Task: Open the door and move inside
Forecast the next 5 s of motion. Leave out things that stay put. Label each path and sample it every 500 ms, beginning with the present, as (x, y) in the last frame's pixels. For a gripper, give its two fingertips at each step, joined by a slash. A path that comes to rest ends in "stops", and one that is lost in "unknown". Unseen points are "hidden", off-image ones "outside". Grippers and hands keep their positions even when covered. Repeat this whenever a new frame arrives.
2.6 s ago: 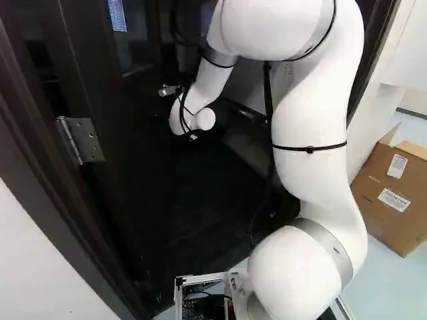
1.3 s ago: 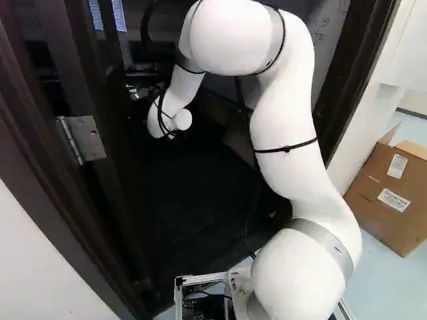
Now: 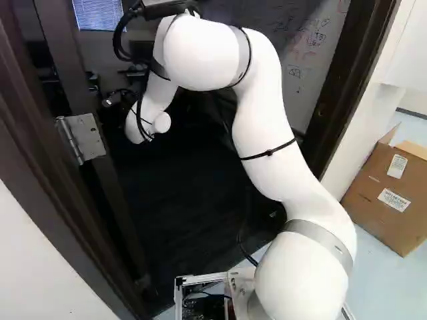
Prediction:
robot's right gripper: (100, 124)/(123, 110) (88, 127)/(112, 111) (90, 127)/(114, 112) (102, 127)/(124, 111) (114, 124)/(138, 111) (129, 121)/(153, 110) (143, 119)/(167, 111) (155, 118)/(181, 113) (165, 120)/(192, 116) (171, 122)/(198, 118) (178, 124)/(205, 120)

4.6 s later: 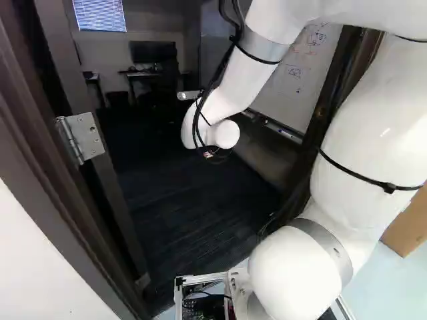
dark brown door: (87, 137) (87, 137) (87, 137) (87, 137) (87, 137) (87, 137) (84, 137) (82, 138) (74, 142) (56, 152) (41, 188)
robot's right gripper: (172, 122)/(199, 118) (181, 125)/(208, 121) (198, 131)/(225, 128) (213, 139)/(241, 137) (220, 144)/(249, 143) stops

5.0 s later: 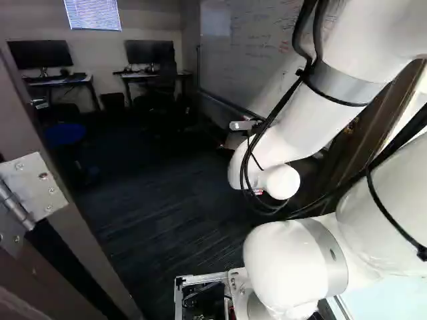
dark brown door: (41, 188) (37, 210) (34, 231) (31, 249) (29, 263) (28, 275) (27, 279) (28, 275) (33, 267) (35, 261) (31, 278)

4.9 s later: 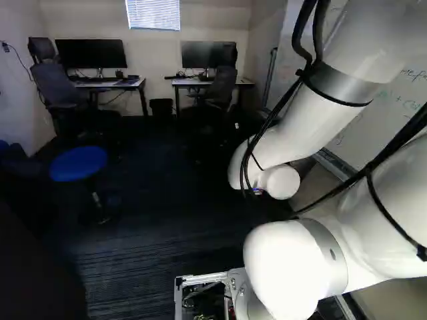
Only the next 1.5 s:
dark brown door: (33, 273) (25, 295) hidden hidden

